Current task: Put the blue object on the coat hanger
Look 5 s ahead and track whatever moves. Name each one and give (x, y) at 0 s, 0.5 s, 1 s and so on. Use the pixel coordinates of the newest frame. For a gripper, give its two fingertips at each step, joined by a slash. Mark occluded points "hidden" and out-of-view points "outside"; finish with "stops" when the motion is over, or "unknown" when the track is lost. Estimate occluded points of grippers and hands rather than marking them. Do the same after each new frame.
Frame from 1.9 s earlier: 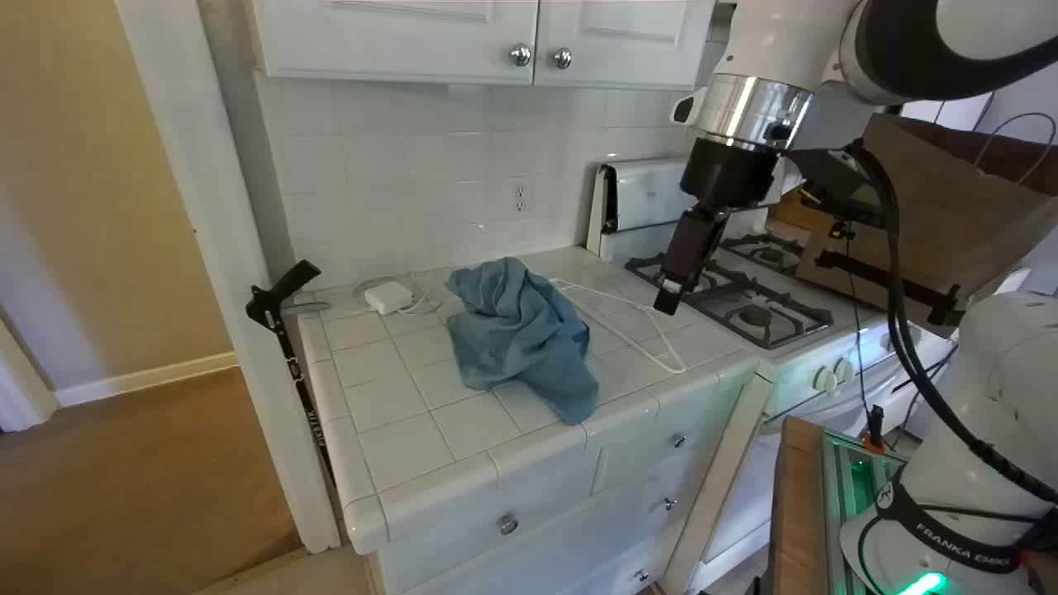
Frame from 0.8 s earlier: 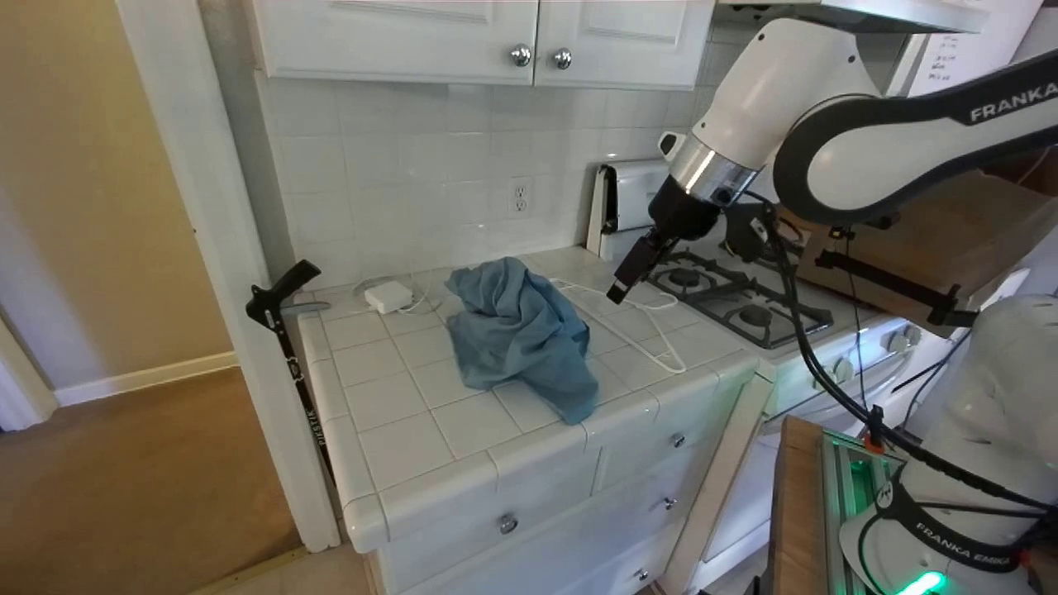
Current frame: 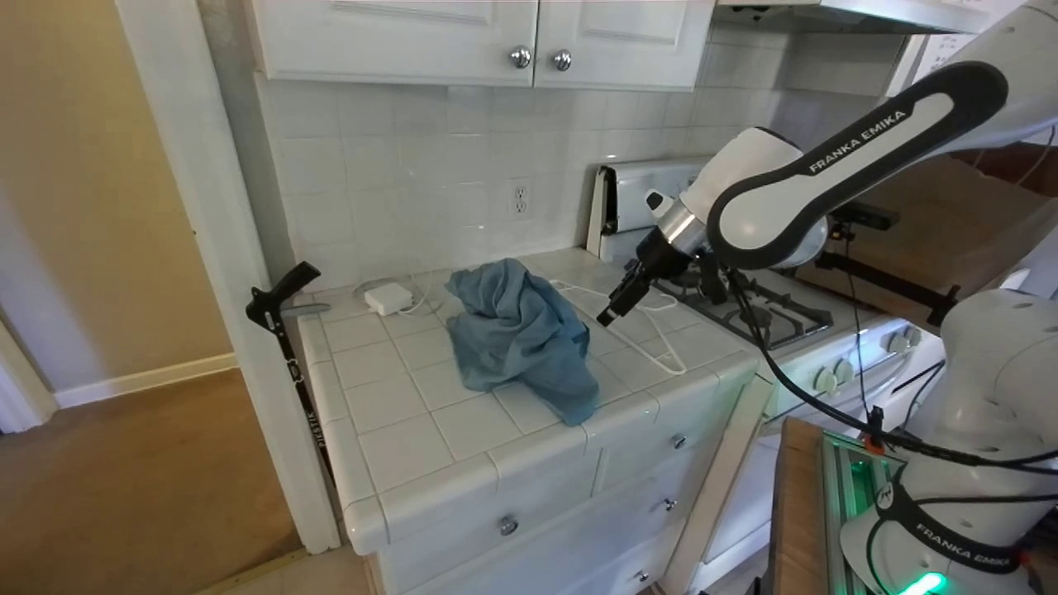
gripper: (613, 299)/(601, 320) (618, 303)/(606, 323) (630, 303)/(614, 321) (629, 305)/(610, 318) (626, 308)/(607, 320) (625, 307)/(606, 319) (627, 310)/(609, 320) (623, 316)/(607, 326) (612, 314)/(597, 323) (606, 319)/(593, 330) (601, 321)/(590, 333)

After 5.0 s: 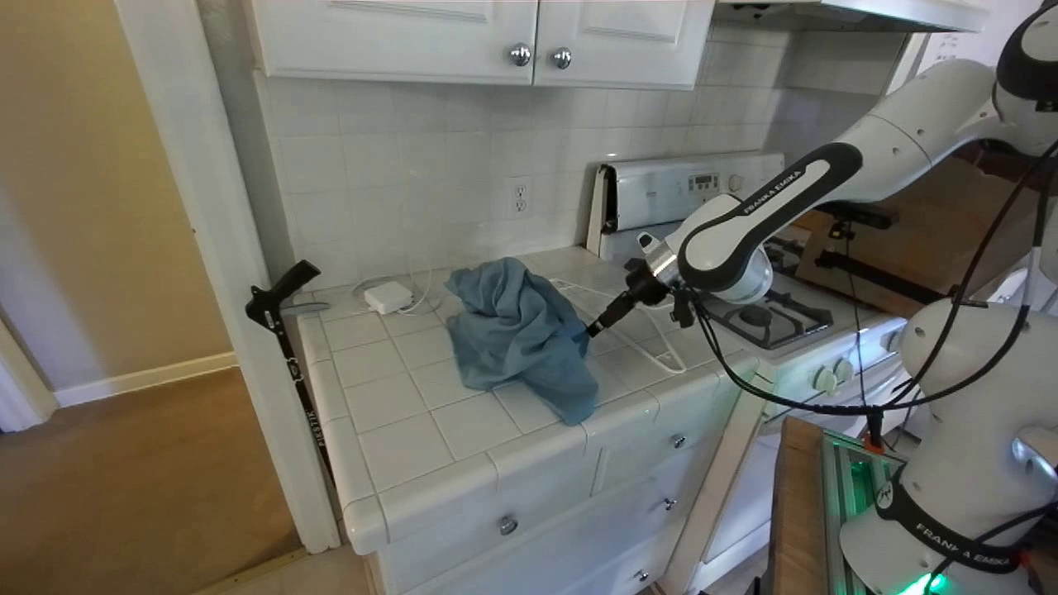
blue shirt: (521, 334) (521, 334) (521, 334) (521, 334) (522, 334) (547, 327) (572, 321) stops
gripper: (601, 321)/(590, 333) (599, 324)/(589, 336) (591, 331)/(586, 337) (583, 332)/(582, 333) (587, 330)/(587, 330) (628, 306)/(628, 306) (655, 293)/(655, 293) (658, 306)/(658, 306) (658, 313)/(657, 314) (648, 309)/(648, 309) (642, 307)/(639, 309)

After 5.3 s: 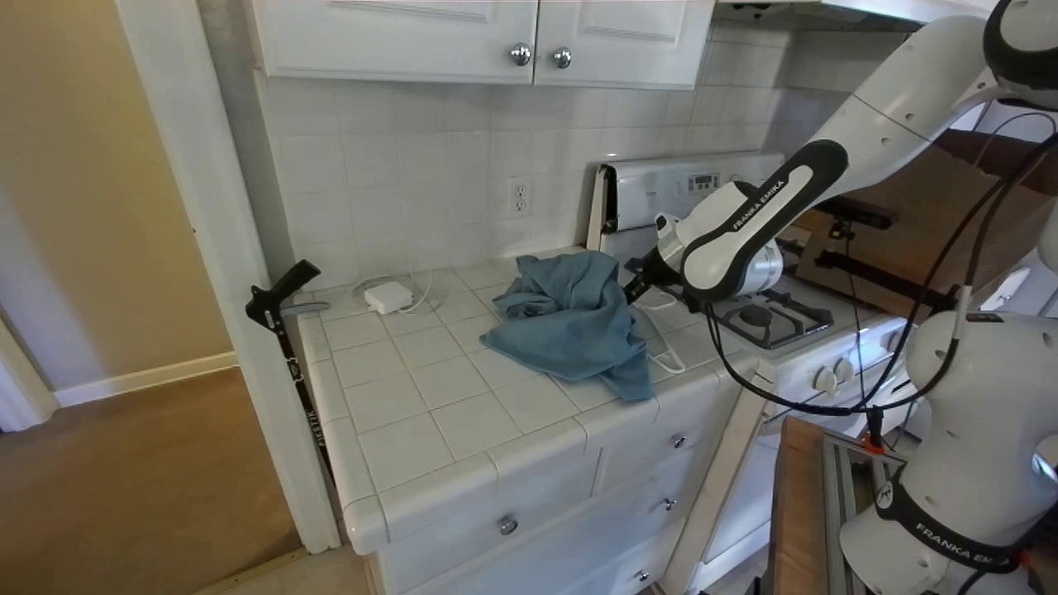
gripper: (620, 298)/(612, 308) (618, 290)/(604, 309) (624, 272)/(613, 294) (619, 278)/(618, 303) (609, 268)/(611, 293) (590, 284)/(592, 299) (593, 293)/(593, 295) (602, 288)/(602, 289) (612, 291)/(612, 292) (621, 312)/(622, 313) (624, 317)/(624, 318)

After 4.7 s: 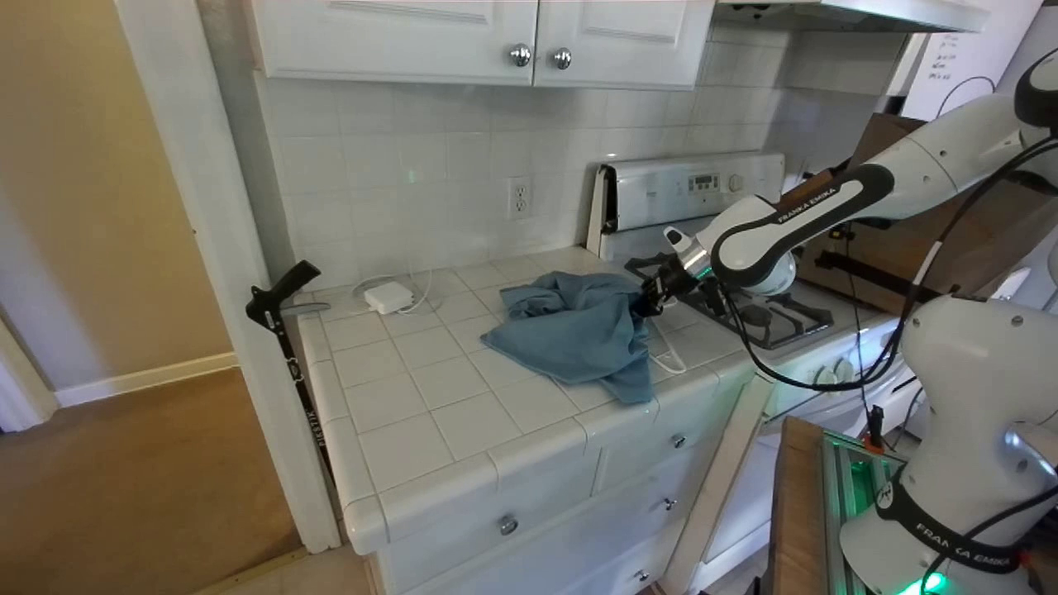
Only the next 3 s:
gripper: (624, 318)/(624, 318) (624, 317)/(624, 318) (629, 316)/(629, 317) (631, 315)/(631, 318) (625, 291)/(624, 306) (635, 267)/(624, 286) (640, 268)/(615, 280)

